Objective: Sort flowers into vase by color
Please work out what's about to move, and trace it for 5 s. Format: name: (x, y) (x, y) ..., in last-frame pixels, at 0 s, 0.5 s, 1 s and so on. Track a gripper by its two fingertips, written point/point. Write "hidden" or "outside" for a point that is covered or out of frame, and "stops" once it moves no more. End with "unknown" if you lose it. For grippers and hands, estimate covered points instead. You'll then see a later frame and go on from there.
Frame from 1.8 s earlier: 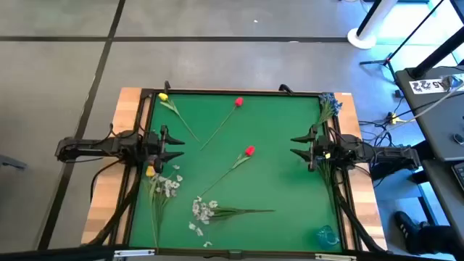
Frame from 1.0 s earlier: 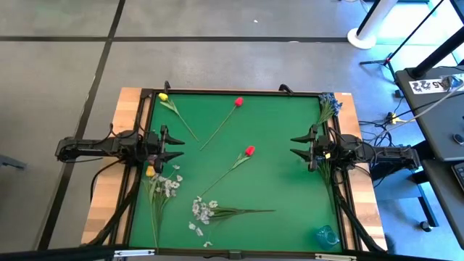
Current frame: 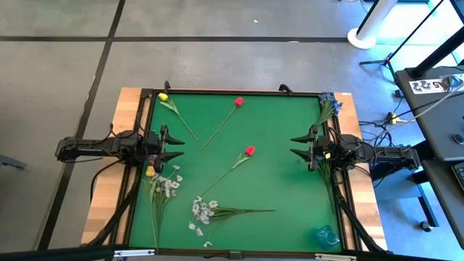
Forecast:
blue flower bunch: (326, 112) (326, 112) (326, 112) (326, 112) (326, 112) (315, 121) (296, 136) (277, 152) (269, 157) stops
robot's left gripper: (185, 145)/(184, 154) (185, 145)/(184, 154) (185, 145)/(184, 154) (185, 145)/(184, 154) (185, 145)/(184, 154) (185, 145)/(184, 154) (185, 145)/(184, 154) (185, 145)/(184, 154) (182, 145)/(179, 154) (180, 128)/(179, 137) (205, 115)/(210, 121)
robot's right gripper: (290, 150)/(291, 140) (293, 145)/(292, 138) (288, 129)/(294, 126) (307, 121)/(314, 124) (312, 124)/(320, 129) (303, 119)/(304, 119) (272, 147)/(273, 147) (280, 174)/(281, 174) (274, 165)/(279, 160) (267, 149)/(275, 137) (273, 149)/(280, 135)

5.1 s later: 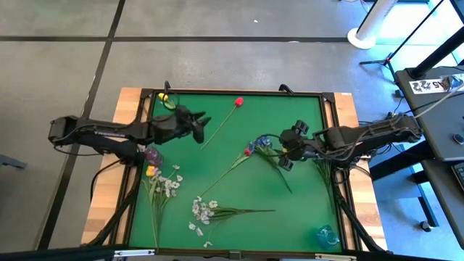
yellow tulip: (175, 112) (175, 112) (175, 112) (178, 107) (184, 91) (182, 110) (185, 118) (187, 127) (195, 137) (202, 144) (201, 146)
robot's left gripper: (205, 111)/(210, 116) (179, 103)/(187, 101) (172, 111)/(179, 108) (180, 111)/(181, 111) (187, 98)/(187, 98) (176, 123)/(176, 124) (175, 133)/(175, 134) (184, 140)/(184, 141) (201, 147)/(201, 148) (205, 152)/(204, 158) (208, 149)/(209, 159)
robot's right gripper: (274, 149)/(281, 136) (277, 152)/(283, 138) (279, 164)/(283, 148) (279, 163)/(283, 147) (278, 161)/(283, 145) (267, 157)/(272, 140) (241, 156)/(243, 139) (198, 164)/(199, 146) (192, 158)/(193, 150) (201, 162)/(201, 162) (212, 172)/(212, 172)

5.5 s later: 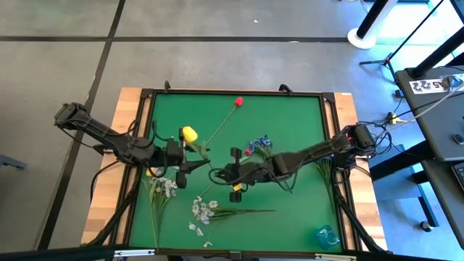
yellow tulip: (199, 147) (192, 150) (172, 139) (149, 125) (138, 118) (144, 124) (152, 140) stops
yellow tulip: (152, 196) (152, 196) (152, 196) (152, 196) (152, 196) (152, 196) (152, 196) (152, 196) (152, 196) (156, 195) (161, 195)
robot's left gripper: (210, 151)/(210, 161) (204, 156)/(204, 157) (167, 133)/(167, 134) (148, 134)/(148, 135) (142, 124)/(143, 125) (148, 133)/(148, 134) (138, 151)/(139, 156) (134, 167)/(137, 171) (141, 187)/(147, 192) (143, 190)/(150, 195) (148, 192)/(152, 195)
robot's right gripper: (215, 176)/(215, 175) (215, 176)/(216, 168) (222, 196)/(224, 179) (225, 196)/(230, 179) (225, 193)/(231, 176) (226, 192)/(233, 176) (227, 192)/(233, 176) (231, 190)/(237, 173) (236, 188)/(241, 172) (234, 181)/(238, 165) (234, 179)/(237, 163)

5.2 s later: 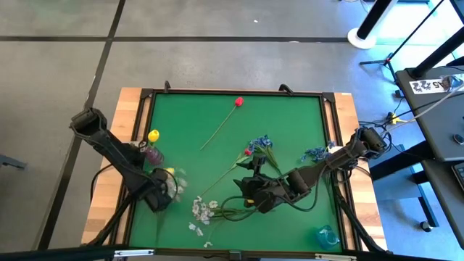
yellow tulip: (163, 194) (177, 183) (169, 174) (173, 147) (181, 117) (151, 106) (141, 111) (142, 113) (143, 113) (143, 114) (145, 117)
white flower bunch: (168, 197) (179, 200) stops
robot's left gripper: (155, 192)/(155, 192) (177, 182)/(177, 183) (170, 171)/(170, 171) (174, 147)/(174, 147) (183, 116)/(183, 116) (151, 110)/(151, 110) (140, 117)/(140, 117) stops
robot's right gripper: (234, 179)/(237, 163) (244, 191)/(248, 174) (245, 192)/(250, 175) (242, 188)/(247, 171) (239, 187)/(244, 170) (243, 188)/(248, 172) (242, 187)/(248, 171) (242, 188)/(248, 171) (242, 187)/(248, 170) (241, 186)/(248, 169) (239, 183)/(246, 166)

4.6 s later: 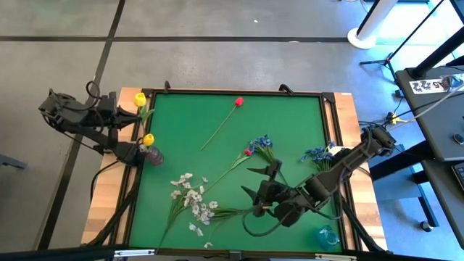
yellow tulip: (144, 114) (145, 118) (148, 126) (152, 137) (152, 142) stops
white flower bunch: (181, 201) (181, 201) (181, 201) (181, 201) (181, 201) (181, 201) (181, 201) (181, 201) (181, 200) (186, 197) (199, 180)
robot's left gripper: (142, 119)/(142, 119) (142, 119)/(142, 119) (151, 134)/(151, 134) (143, 133)/(143, 137) (132, 143)/(129, 146) (151, 171)/(146, 175) (174, 211)/(170, 215) (169, 216)/(171, 225) (167, 213)/(172, 220) (169, 210)/(173, 217) (182, 196)/(182, 197)

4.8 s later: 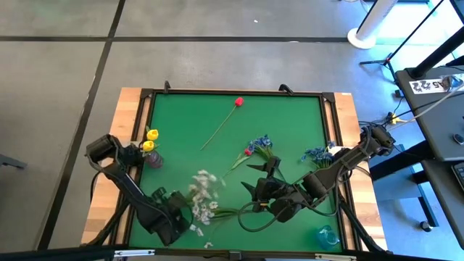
white flower bunch: (196, 196) (203, 157) (202, 107) (163, 82) (150, 84) (142, 94) (126, 98) (109, 102) (136, 115) (174, 132) (174, 141)
robot's left gripper: (178, 205)/(178, 206) (187, 167)/(187, 167) (193, 123)/(193, 123) (147, 82)/(147, 82) (149, 104)/(149, 105) (146, 126)/(146, 126) (149, 126)/(149, 127) (126, 107)/(126, 108) (162, 126)/(162, 126) (193, 147)/(193, 148) (195, 149)/(194, 149)
robot's right gripper: (242, 182)/(247, 165) (241, 182)/(247, 165) (241, 182)/(247, 165) (243, 184)/(248, 168) (243, 184)/(248, 168) (242, 185)/(248, 168) (242, 185)/(248, 169) (229, 171)/(236, 155) (200, 162)/(204, 144) (199, 153)/(202, 140) (200, 152)/(201, 148)

